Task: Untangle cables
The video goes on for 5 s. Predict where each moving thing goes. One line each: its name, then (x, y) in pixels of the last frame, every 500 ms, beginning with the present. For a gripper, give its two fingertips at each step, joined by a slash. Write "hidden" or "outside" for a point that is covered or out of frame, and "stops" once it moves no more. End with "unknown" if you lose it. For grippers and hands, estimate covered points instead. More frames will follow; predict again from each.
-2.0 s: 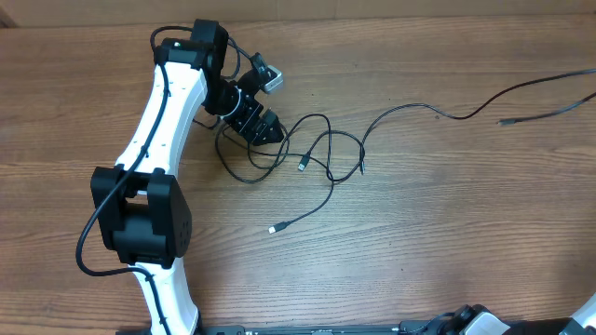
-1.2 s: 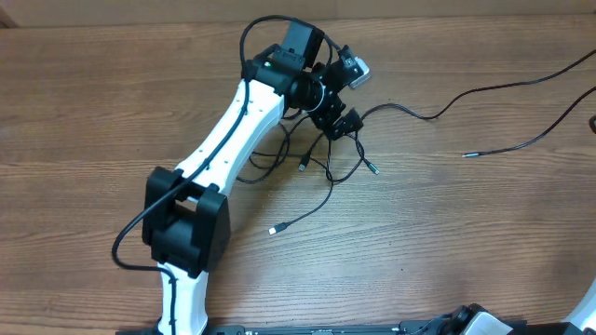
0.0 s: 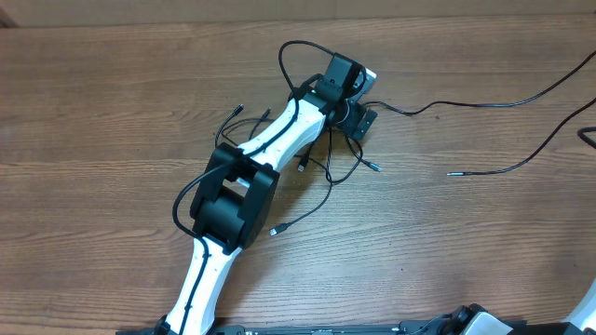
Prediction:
long black cable: (492, 116) (492, 117) (490, 117) (484, 119) (480, 114) (456, 128) (456, 121) (463, 128) (434, 132) (433, 134) (430, 130)
black cable with USB-A plug: (298, 158) (298, 158) (295, 159) (293, 159) (302, 145) (300, 152) (295, 146) stops
robot's left gripper: (331, 100)/(364, 121) (328, 108)/(361, 126) (337, 114)/(349, 121) (340, 116)/(340, 116) (350, 44)/(351, 44) (310, 77)/(310, 77) (339, 59)/(340, 59) (405, 69)/(405, 69) (420, 87)/(420, 88) (420, 97)/(420, 97) (415, 104)/(415, 104)
robot's right gripper: outside outside outside outside (586, 80)/(586, 80) (545, 78)/(545, 78) (542, 78)/(542, 78) (508, 83)/(508, 83) (454, 90)/(454, 90) (453, 89)/(453, 89) (427, 94)/(427, 94)

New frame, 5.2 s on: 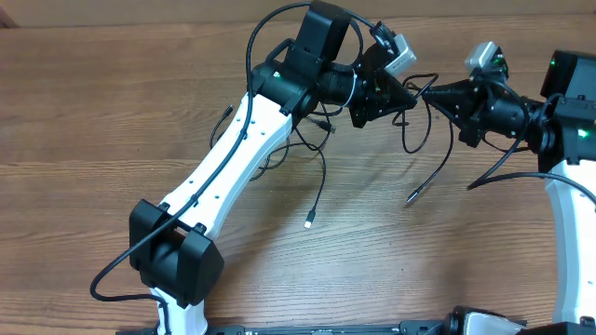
long black cable: (427, 127) (423, 133) (426, 142) (445, 130) (452, 126) (454, 123) (453, 124) (453, 126) (453, 126) (455, 125) (461, 124)
robot's left gripper: (412, 104)/(412, 105) (410, 101)/(410, 101) (413, 102)/(413, 102) (427, 112)/(427, 112) (408, 101)/(425, 132) (350, 99)/(384, 131) (336, 95)/(372, 126) stops
robot's right gripper: (425, 94)/(425, 94) (424, 95)/(424, 95) (427, 88)/(427, 88) (426, 88)/(426, 89) (438, 91)/(438, 91) (484, 103)/(484, 103) (475, 121)/(475, 121) (451, 122)/(490, 140) (434, 120)/(474, 134) (389, 114)/(427, 114) (367, 128)/(396, 127)

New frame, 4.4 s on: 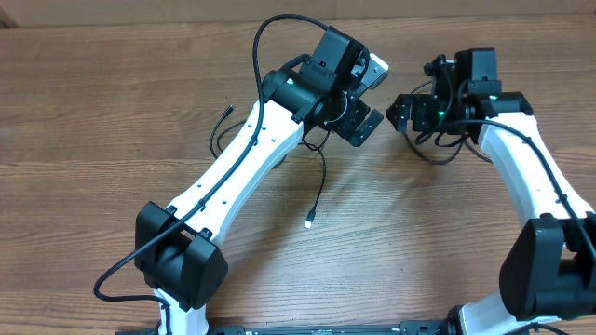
long black cable: (453, 126) (460, 124) (468, 122) (489, 117) (538, 113) (559, 116) stops
robot's left gripper: (336, 95)/(371, 126) (336, 95)/(371, 126) (336, 95)/(371, 126) (335, 95)/(371, 125) (336, 95)/(371, 125) (336, 95)/(371, 126) (335, 95)/(371, 126) (336, 94)/(371, 125) (274, 76)/(315, 96) (193, 75)/(237, 79) (193, 75)/(237, 78)
robot's right gripper: (390, 115)/(430, 115) (372, 126)/(403, 125) (378, 127)/(392, 126) (430, 125)/(437, 125) (516, 142)/(528, 147) (549, 159)/(556, 164) (510, 149)/(522, 162) (448, 126)/(467, 140) (377, 136)/(403, 140) (338, 149)/(371, 146) (341, 135)/(375, 127)

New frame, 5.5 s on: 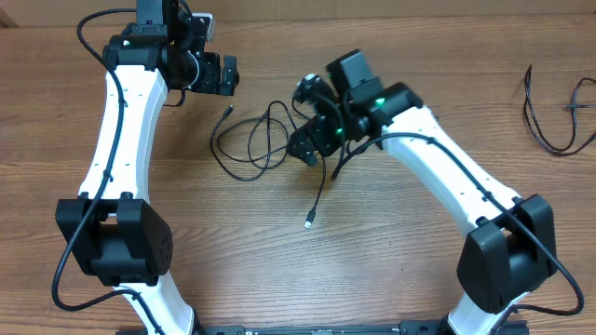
black cable with USB-A plug: (295, 146) (295, 146) (295, 146) (294, 147) (294, 158) (282, 165) (305, 178) (314, 150) (309, 137) (302, 145) (308, 144)
thin black cable: (251, 145) (251, 145) (251, 145) (251, 145) (251, 148) (264, 141) (283, 132) (305, 112) (307, 100) (306, 107) (315, 105)
robot's left gripper: (193, 75)/(237, 78) (193, 75)/(237, 78) (193, 75)/(237, 78) (193, 75)/(237, 78) (193, 75)/(237, 78) (193, 75)/(237, 78) (193, 75)/(237, 78) (193, 75)/(237, 78) (193, 75)/(237, 78) (193, 75)/(237, 78) (253, 107)/(279, 112)
robot's right gripper: (292, 151)/(321, 124) (273, 185)/(285, 142) (268, 173)/(278, 133) (273, 152)/(275, 147) (273, 159)/(273, 159) (268, 130)/(268, 130) (289, 63)/(289, 63) (343, 69)/(343, 69) (305, 60)/(305, 60) (306, 61)/(306, 61) (334, 50)/(334, 50)

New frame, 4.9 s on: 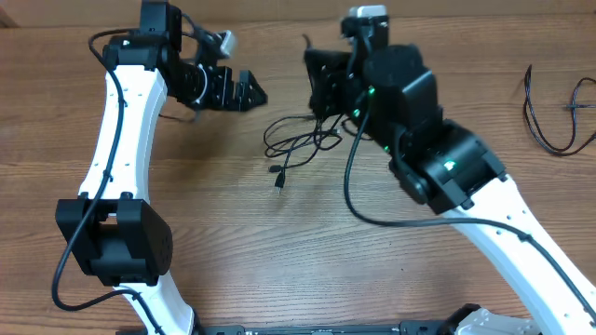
black cable with USB-A plug: (302, 146) (331, 135) (344, 127) (335, 127) (329, 132) (325, 131) (322, 129) (314, 124) (314, 124) (356, 110) (359, 112)
thin black cable: (308, 107) (343, 99) (357, 94) (345, 94) (338, 98) (336, 98) (335, 97) (332, 92) (337, 89) (371, 81) (372, 82)
robot's left gripper: (235, 101)/(269, 101) (286, 103)/(298, 123) (334, 90)/(333, 128) (336, 85)/(336, 126) (349, 88)/(347, 132) (346, 91)/(345, 133) (343, 109)/(343, 113) (334, 111)/(334, 112) (327, 117)/(328, 119) (323, 118)/(324, 122) (319, 101)/(330, 139)
robot's right gripper: (316, 55)/(316, 55) (374, 39)/(374, 39) (344, 50)/(344, 50) (331, 52)/(331, 52) (320, 59)/(320, 59) (320, 60)/(320, 60) (322, 59)/(322, 59) (319, 51)/(319, 51) (346, 29)/(346, 29) (393, 19)/(393, 19) (384, 25)/(384, 25)

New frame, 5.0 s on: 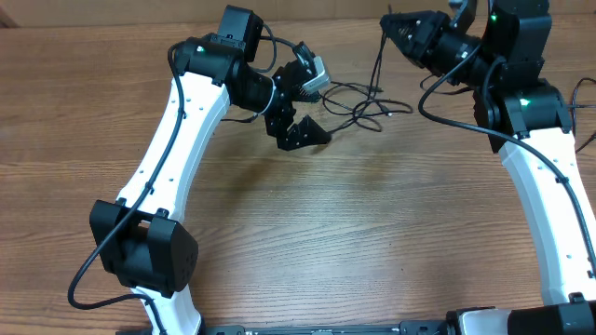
black cable with USB-A plug: (359, 112) (354, 121) (349, 125) (349, 126) (349, 129) (347, 138) (347, 137) (352, 142) (353, 152) (355, 163) (356, 171)
thin black cable: (372, 82) (367, 91) (363, 93) (362, 94) (361, 97) (361, 106) (365, 106) (372, 109) (385, 112) (398, 116) (408, 119)
robot's left gripper: (319, 101)/(330, 139) (336, 97)/(344, 136) (347, 107)/(351, 134) (354, 116)/(356, 132) (354, 124)/(354, 124) (348, 135)/(348, 135) (348, 135)/(349, 136) (348, 135)/(349, 136) (343, 151)/(343, 151) (329, 169)/(329, 169) (315, 171)/(315, 171)
robot's right gripper: (384, 25)/(384, 25) (368, 34)/(368, 34) (367, 34)/(367, 34) (365, 35)/(365, 35) (365, 35)/(365, 35) (389, 47)/(389, 47) (395, 47)/(395, 47) (396, 48)/(396, 48) (410, 52)/(410, 52) (462, 43)/(462, 43) (487, 39)/(487, 39)

